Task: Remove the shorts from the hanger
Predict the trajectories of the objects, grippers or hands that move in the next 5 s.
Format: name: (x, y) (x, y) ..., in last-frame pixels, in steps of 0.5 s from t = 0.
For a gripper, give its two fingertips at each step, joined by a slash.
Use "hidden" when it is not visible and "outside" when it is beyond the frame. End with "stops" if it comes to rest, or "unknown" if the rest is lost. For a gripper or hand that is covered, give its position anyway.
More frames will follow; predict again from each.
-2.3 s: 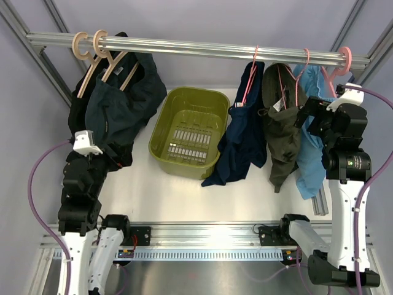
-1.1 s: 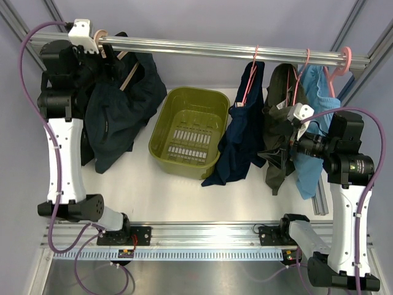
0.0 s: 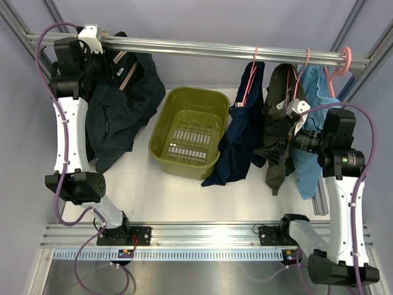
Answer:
dark teal shorts: (123, 108) (122, 108) (121, 110) (125, 132) (130, 149) (131, 155) (131, 159) (131, 161) (129, 161) (130, 167) (141, 177)
beige plastic hanger: (116, 74) (114, 72) (112, 75) (116, 109) (119, 131) (120, 138) (119, 140) (117, 140) (115, 140) (112, 130) (108, 119)
robot's left gripper: (110, 68)/(117, 68) (111, 67)/(113, 68) (105, 64)/(106, 64) (119, 113)/(120, 113) (115, 129)/(117, 129) (119, 138)/(120, 138) (120, 142)/(121, 142) (117, 144)/(119, 144) (116, 151)/(117, 151) (111, 146)/(113, 146) (104, 123)/(105, 122)
robot's right gripper: (255, 150)/(265, 130) (255, 147)/(264, 128) (254, 150)/(263, 129) (233, 172)/(236, 150) (167, 119)/(181, 101) (145, 117)/(153, 96) (141, 106)/(142, 105) (137, 85)/(137, 85) (139, 86)/(139, 86) (145, 106)/(145, 106) (140, 124)/(140, 124)

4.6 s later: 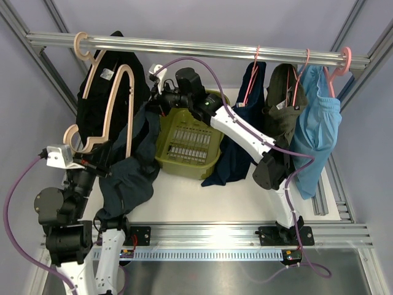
dark teal shorts: (130, 169) (142, 179) (144, 184) stops
beige plastic hanger: (111, 127) (103, 117) (95, 119) (110, 138) (113, 106) (119, 81) (122, 75) (126, 70) (123, 82) (123, 79) (123, 83)
robot's left gripper: (108, 139)/(109, 139) (101, 118)/(102, 118) (96, 125)/(97, 125) (109, 134)/(110, 134) (112, 100)/(114, 100) (116, 66)/(118, 67) (122, 66)/(123, 66) (116, 74)/(132, 76) (95, 98)/(121, 100) (87, 152)/(115, 150) (71, 172)/(102, 167)
robot's right gripper: (145, 108)/(145, 108) (137, 125)/(137, 125) (140, 148)/(140, 148) (147, 171)/(144, 153) (191, 166)/(186, 142) (198, 180)/(192, 158) (198, 180)/(192, 158) (200, 182)/(193, 160) (202, 199)/(184, 179) (156, 201)/(141, 183) (148, 207)/(139, 189)

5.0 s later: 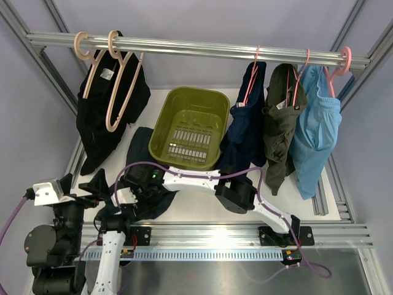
dark teal shorts: (141, 183) (143, 190) (147, 190) (168, 135) (185, 99) (190, 123) (188, 141) (192, 136) stops
robot's left gripper: (71, 173)/(101, 168) (62, 176)/(95, 171) (55, 176)/(89, 173) (66, 168)/(98, 164) (79, 163)/(108, 161) (92, 158)/(119, 158) (124, 148)/(141, 150) (132, 137)/(145, 141) (175, 135)/(190, 140) (180, 138)/(197, 144) (179, 138)/(196, 144)
robot's right gripper: (149, 207)/(140, 189) (147, 206)/(147, 205) (136, 188)/(135, 187) (161, 108)/(161, 107) (185, 64)/(186, 63) (179, 115)/(180, 114) (175, 143)/(182, 127) (200, 126)/(206, 106) (243, 104)/(259, 101) (245, 85)/(255, 88) (245, 84)/(246, 84)

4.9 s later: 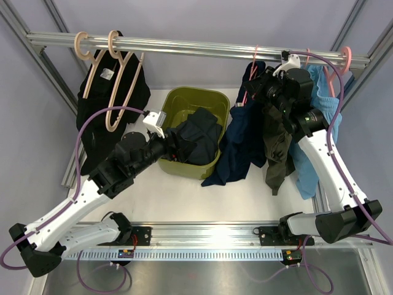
beige plastic hanger: (123, 83) (122, 83) (123, 84) (123, 91) (119, 90) (121, 91) (123, 91) (119, 90) (122, 90) stops
navy blue shorts: (241, 134) (242, 131) (241, 132) (250, 150) (248, 149) (248, 146) (248, 140) (253, 156) (251, 157) (234, 156) (231, 168)
pink wire hanger: (250, 84) (253, 77) (252, 89) (247, 111) (244, 107) (244, 101) (242, 94) (244, 122) (242, 125) (236, 122) (231, 100)
robot's left gripper: (179, 138)/(196, 143) (179, 139)/(196, 145) (180, 136)/(198, 141) (204, 124)/(221, 133) (205, 122)/(222, 133) (203, 120)/(220, 131) (200, 119)/(218, 130) (194, 112)/(210, 114) (195, 116)/(196, 116) (175, 110)/(176, 110) (212, 136)/(212, 136)
robot's right gripper: (245, 84)/(246, 85) (249, 76)/(249, 76) (249, 90)/(249, 90) (257, 103)/(257, 103) (252, 100)/(252, 100) (252, 92)/(252, 92) (249, 86)/(249, 86) (252, 114)/(252, 114) (253, 123)/(253, 123) (253, 132)/(253, 132) (241, 97)/(241, 97)

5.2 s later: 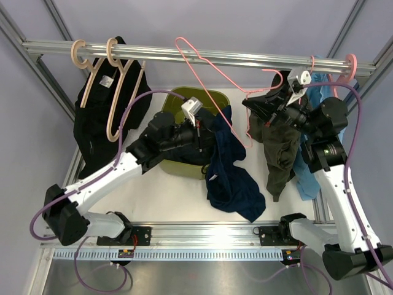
pink wire hanger: (229, 92) (244, 106) (255, 116) (262, 99) (266, 93) (263, 90) (262, 98) (260, 100) (258, 101) (259, 103) (255, 101)
robot's left gripper: (221, 138)/(221, 139) (221, 140)/(230, 149) (196, 133)/(210, 146) (193, 138)/(207, 150) (193, 139)/(206, 151) (193, 141)/(206, 152) (193, 140)/(206, 152) (193, 140)/(206, 152) (182, 138)/(197, 150) (167, 147)/(183, 157) (157, 154)/(174, 162)
robot's right gripper: (244, 100)/(244, 100) (262, 119)/(262, 119) (265, 117)/(265, 117) (272, 92)/(272, 92) (274, 84)/(274, 84) (264, 85)/(264, 85) (263, 92)/(263, 92) (259, 96)/(273, 92) (260, 145)/(278, 117) (250, 202)/(237, 182) (236, 203)/(219, 188)

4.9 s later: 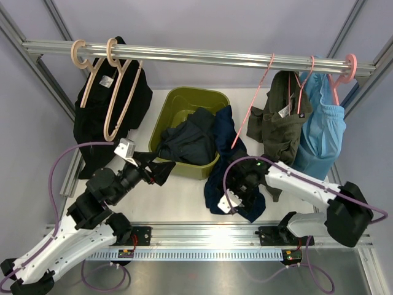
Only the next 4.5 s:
navy blue shorts: (232, 172) (232, 173) (226, 183) (199, 161) (191, 91) (199, 96) (196, 125) (194, 138) (194, 142) (194, 142)
pink wire hanger: (254, 100) (262, 103) stops
robot's left gripper: (158, 153)/(175, 161) (157, 154)/(174, 162) (151, 151)/(168, 160) (136, 141)/(154, 153) (136, 142)/(153, 154) (137, 144)/(154, 155) (139, 144)/(156, 156) (156, 147)/(175, 156) (156, 149)/(176, 158) (158, 150)/(178, 158)
robot's right gripper: (239, 204)/(222, 190) (231, 202)/(223, 195) (219, 195)/(216, 192) (199, 136)/(199, 130) (198, 30)/(202, 23) (193, 46)/(196, 39) (195, 102)/(196, 98) (201, 142)/(205, 118) (224, 141)/(238, 120) (241, 129)/(263, 111)

